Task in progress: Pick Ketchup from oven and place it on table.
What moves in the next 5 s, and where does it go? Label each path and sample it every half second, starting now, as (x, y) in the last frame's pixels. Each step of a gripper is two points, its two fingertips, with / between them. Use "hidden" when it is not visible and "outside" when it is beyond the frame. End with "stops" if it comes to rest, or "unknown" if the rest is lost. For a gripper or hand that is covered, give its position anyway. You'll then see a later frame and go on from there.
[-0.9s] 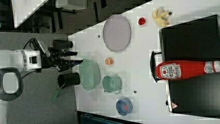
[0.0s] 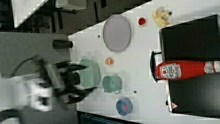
red ketchup bottle: (186, 70) (187, 70) (187, 71) (187, 71) (182, 72) (172, 71) (152, 66) (131, 61) (121, 60) (134, 65) (135, 66)
robot gripper: (87, 67)/(97, 87) (115, 64)/(123, 85) (143, 62)/(149, 82) (171, 60)/(174, 79) (165, 59)/(167, 80) (155, 59)/(157, 78) (138, 59)/(142, 74) (121, 59)/(126, 71) (113, 60)/(120, 69) (126, 62)/(133, 72) (98, 49)/(107, 60)

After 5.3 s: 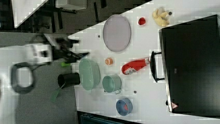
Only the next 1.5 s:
robot gripper: (80, 41)/(89, 53) (76, 49)/(84, 63) (76, 52)/(84, 67) (77, 53)/(84, 69)

